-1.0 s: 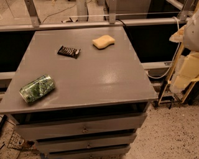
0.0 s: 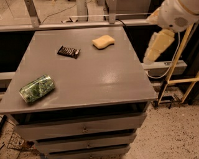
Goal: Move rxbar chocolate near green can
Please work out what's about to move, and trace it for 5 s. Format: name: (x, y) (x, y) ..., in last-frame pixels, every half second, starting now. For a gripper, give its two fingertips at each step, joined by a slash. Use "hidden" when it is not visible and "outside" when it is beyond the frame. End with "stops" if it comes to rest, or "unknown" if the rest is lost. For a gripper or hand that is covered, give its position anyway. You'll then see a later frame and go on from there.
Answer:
robot gripper with yellow fingers: (146, 62)/(147, 20) (131, 54)/(135, 16) (116, 46)/(122, 11) (100, 43)/(110, 10) (84, 53)/(96, 21) (72, 61)/(85, 31) (66, 59)/(80, 33) (62, 58)/(76, 35) (60, 58)/(74, 36) (61, 61)/(73, 39) (61, 58)/(71, 41)

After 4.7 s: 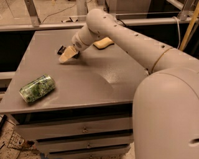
black rxbar chocolate bar: (69, 52) (68, 50) (66, 48) (66, 48) (68, 51) (67, 59) (65, 67) (63, 69) (61, 71) stops
robot gripper with yellow fingers: (61, 61)/(73, 40) (61, 57)/(70, 42) (62, 52)/(66, 43) (63, 51)/(64, 45) (65, 55)/(65, 47) (64, 63)/(63, 55) (63, 71)/(60, 61) (61, 73)/(58, 64) (59, 76)/(56, 66) (60, 77)/(55, 61) (68, 82)/(60, 56)

